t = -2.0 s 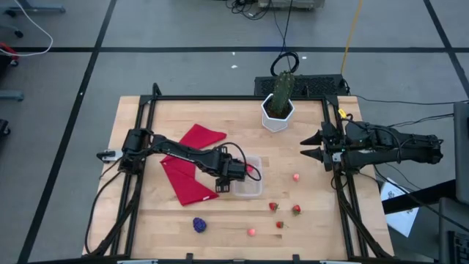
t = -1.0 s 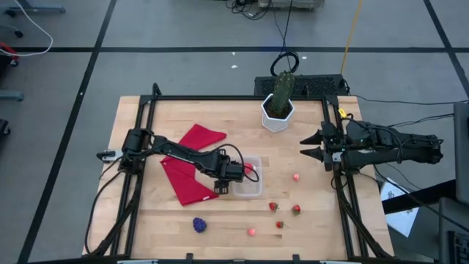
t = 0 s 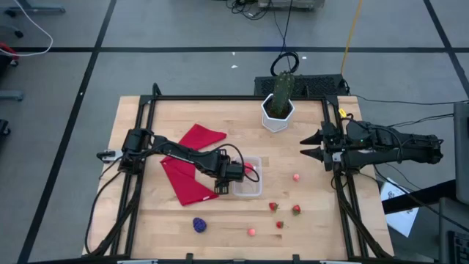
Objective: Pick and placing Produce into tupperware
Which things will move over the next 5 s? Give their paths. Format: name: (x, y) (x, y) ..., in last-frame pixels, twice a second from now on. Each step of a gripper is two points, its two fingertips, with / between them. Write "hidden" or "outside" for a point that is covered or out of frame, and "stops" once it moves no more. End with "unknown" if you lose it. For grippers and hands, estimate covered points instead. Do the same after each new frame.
robot's left gripper: (224, 167)/(225, 178) (224, 167)/(225, 179) (225, 164)/(226, 177) (226, 158)/(229, 171) (243, 170)/(243, 185) (250, 175)/(250, 189) stops

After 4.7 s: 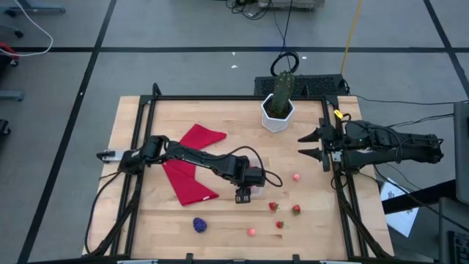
robot's left gripper: (246, 176)/(247, 189) (246, 176)/(247, 188) (246, 175)/(247, 188) (246, 174)/(247, 187) (246, 174)/(247, 187) (246, 172)/(248, 185) (246, 171)/(248, 188) (244, 167)/(246, 187) (220, 189)/(227, 209) (211, 201)/(220, 221) (208, 195)/(218, 214)

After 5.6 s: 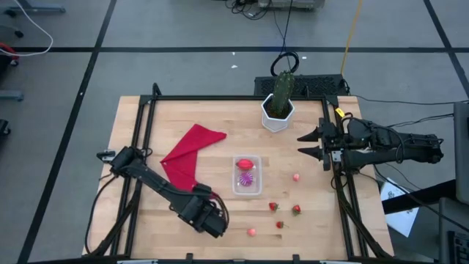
robot's left gripper: (190, 208)/(210, 215) (187, 232)/(208, 231) (192, 226)/(212, 223) (195, 231)/(214, 225) (192, 231)/(211, 225) (192, 229)/(211, 223) (192, 228)/(211, 223) (195, 227)/(208, 224) (197, 227)/(209, 224) (200, 227)/(212, 225) (213, 205)/(226, 205)

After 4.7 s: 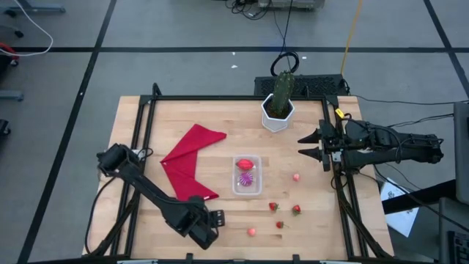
robot's left gripper: (204, 221)/(217, 220) (222, 194)/(234, 196) (233, 173)/(244, 179) (240, 169)/(249, 178) (244, 173)/(252, 184) (241, 176)/(249, 187) (242, 178)/(249, 190) (245, 180)/(249, 193) (243, 182)/(246, 195) (240, 179)/(244, 192) (245, 175)/(249, 188)

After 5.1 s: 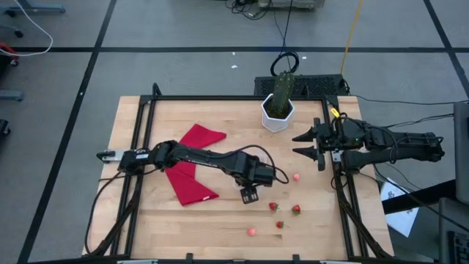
robot's left gripper: (245, 175)/(249, 188) (248, 172)/(251, 185) (245, 173)/(248, 186) (248, 177)/(250, 190) (248, 177)/(249, 190) (250, 177)/(252, 190) (252, 177)/(255, 190) (253, 176)/(256, 189) (253, 171)/(257, 184) stops

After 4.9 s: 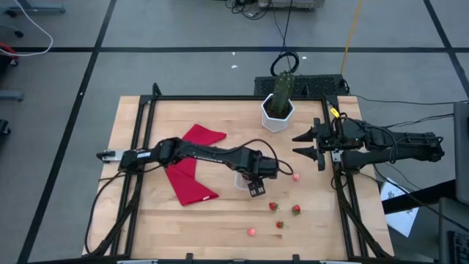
robot's left gripper: (253, 169)/(257, 182) (251, 166)/(256, 179) (251, 163)/(257, 179) (250, 161)/(257, 178) (227, 149)/(234, 168) (184, 158)/(197, 172) (175, 151)/(186, 166) (162, 150)/(177, 162) (164, 146)/(179, 159) stops
robot's right gripper: (293, 149)/(293, 140) (293, 149)/(293, 140) (293, 149)/(293, 140) (293, 149)/(293, 140) (294, 154)/(293, 145) (303, 179)/(297, 170) (290, 174)/(288, 164) (301, 178)/(302, 169) (300, 181)/(301, 172) stops

